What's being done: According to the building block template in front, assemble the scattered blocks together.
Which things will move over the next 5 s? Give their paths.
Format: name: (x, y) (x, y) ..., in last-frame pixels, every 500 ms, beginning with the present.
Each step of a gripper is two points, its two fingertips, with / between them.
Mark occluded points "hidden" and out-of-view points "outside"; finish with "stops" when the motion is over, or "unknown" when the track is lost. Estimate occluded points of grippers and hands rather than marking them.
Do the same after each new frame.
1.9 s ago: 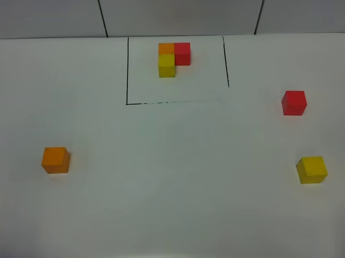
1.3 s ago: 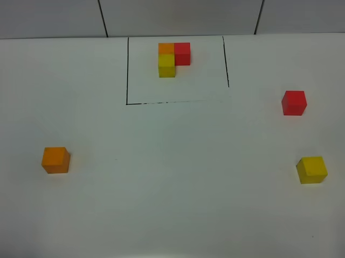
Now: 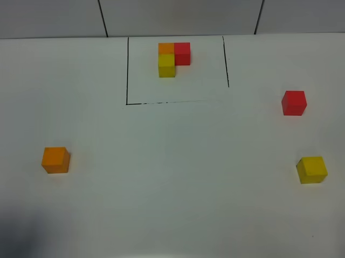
orange block: (56, 160) (56, 160) (56, 160) (56, 160) (57, 159) (79, 149) (126, 129) (157, 118) (162, 118) stops
left gripper: outside outside (55, 150)/(13, 150) (69, 163)/(31, 164) (69, 167)/(39, 167) (85, 159)/(68, 152) (126, 142)/(122, 126) (152, 133)/(156, 112) (154, 133)/(160, 113) (154, 133)/(161, 112) (159, 136)/(162, 107)

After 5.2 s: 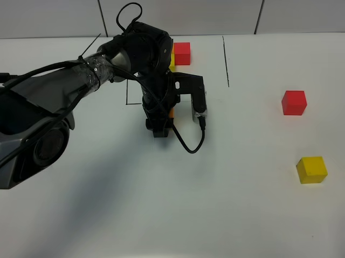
left gripper: (161, 137)/(163, 105) (165, 117)/(163, 93) (152, 85)/(158, 66) (103, 68)/(108, 45) (59, 92)/(65, 70) (12, 130)/(26, 115) (0, 156)/(9, 141) outside outside outside outside

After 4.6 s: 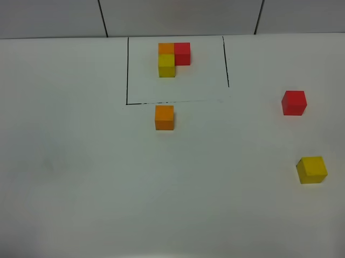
right gripper: outside outside outside outside outside outside outside (319, 126)/(344, 124) (304, 111)/(344, 108) (294, 104)/(338, 101) (286, 103)/(331, 100)

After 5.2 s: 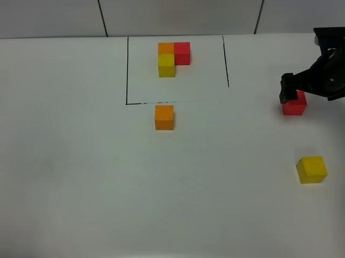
red block: (294, 103) (298, 102) (289, 106) (240, 119) (204, 115) (193, 118) (186, 119) (185, 118) (184, 118) stops
right gripper: (283, 103)/(329, 99) (290, 108)/(321, 105) (285, 118)/(302, 111) (247, 137)/(247, 115) (221, 135)/(214, 113) (207, 135)/(202, 113) (199, 135)/(196, 114) (197, 135)/(195, 114) stops

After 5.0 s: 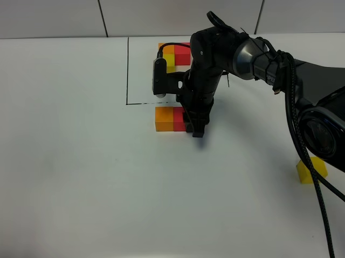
yellow block: (312, 170) (312, 170) (312, 170) (312, 170) (312, 170) (312, 170) (312, 170) (308, 171) (261, 160) (205, 155) (176, 149)
right gripper: (197, 137)/(192, 114) (198, 137)/(192, 114) (197, 138)/(194, 111) (212, 132)/(211, 109) (252, 147)/(271, 133) (296, 168)/(340, 163) (288, 173)/(332, 172) (294, 176)/(326, 175) (250, 165)/(276, 164) (193, 160)/(218, 158) (164, 154)/(188, 152)

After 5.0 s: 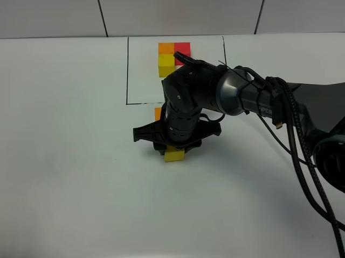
yellow block: (174, 148) (167, 142) (165, 141) (164, 140) (164, 140) (164, 139) (165, 139) (166, 137) (167, 136) stops
right gripper: (162, 154)/(187, 152) (155, 148)/(179, 147) (153, 146)/(177, 146) (152, 145)/(176, 145) (153, 145)/(176, 144) (153, 145)/(176, 144) (153, 145)/(177, 144) (154, 144)/(178, 143) (155, 143)/(179, 142) stops

